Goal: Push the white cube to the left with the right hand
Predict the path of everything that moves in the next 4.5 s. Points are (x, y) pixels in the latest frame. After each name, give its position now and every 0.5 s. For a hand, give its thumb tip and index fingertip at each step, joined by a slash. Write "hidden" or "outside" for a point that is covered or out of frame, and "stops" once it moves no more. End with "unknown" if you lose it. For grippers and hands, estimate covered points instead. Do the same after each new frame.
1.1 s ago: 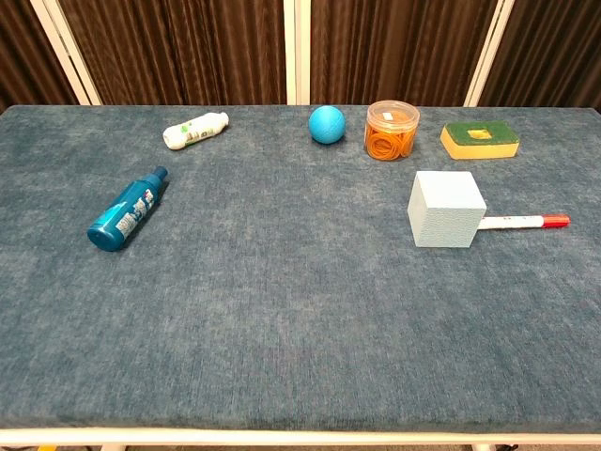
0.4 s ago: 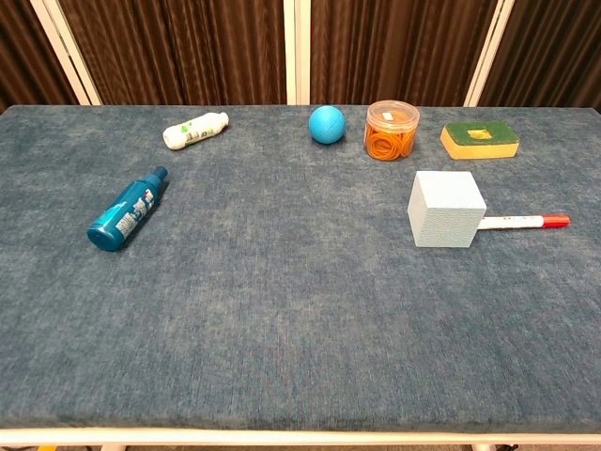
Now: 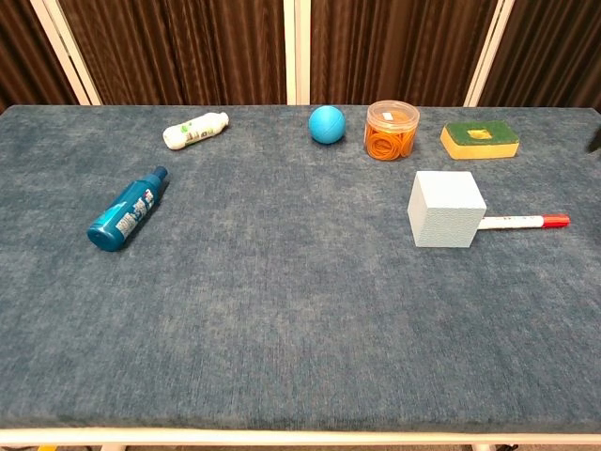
white cube: (445, 209) (445, 209) (445, 209) (444, 209) (411, 211) (366, 216) (335, 225) (272, 237) (209, 248) (209, 248)
white marker with red cap: (518, 222) (518, 222) (518, 222) (527, 215) (494, 206) (444, 206) (418, 212) (363, 221) (312, 225) (390, 221)
right robot hand: (599, 195)/(589, 150) (530, 226)/(513, 200) (521, 232)/(515, 217) (529, 225)/(522, 210) (499, 215)/(491, 200) (447, 214)/(439, 200) (423, 220)/(413, 207) (371, 229)/(360, 215) (321, 232)/(311, 218) (429, 218)/(400, 176)

